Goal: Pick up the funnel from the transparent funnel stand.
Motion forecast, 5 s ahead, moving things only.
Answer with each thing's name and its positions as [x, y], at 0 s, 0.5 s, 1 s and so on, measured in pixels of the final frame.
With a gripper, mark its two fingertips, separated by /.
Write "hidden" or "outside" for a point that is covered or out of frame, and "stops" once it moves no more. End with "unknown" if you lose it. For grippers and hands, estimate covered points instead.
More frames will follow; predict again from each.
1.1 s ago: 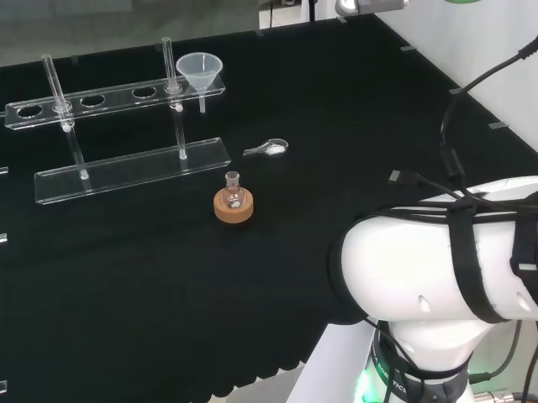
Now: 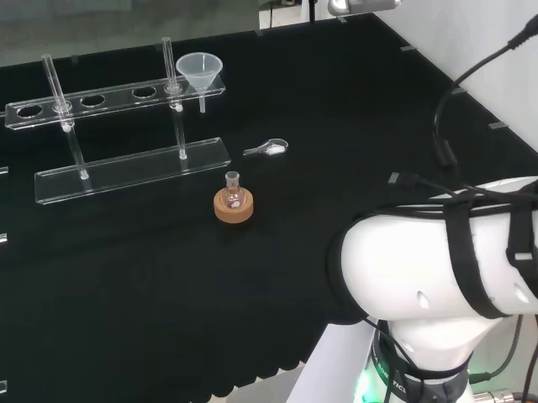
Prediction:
robot gripper: outside outside outside [201, 13]/[204, 0] [196, 29]/[200, 7] [187, 56]/[192, 19] [182, 71]/[187, 29] [183, 80]/[185, 34] [186, 86]/[186, 40] [189, 89]/[188, 45] [193, 90]/[192, 61]

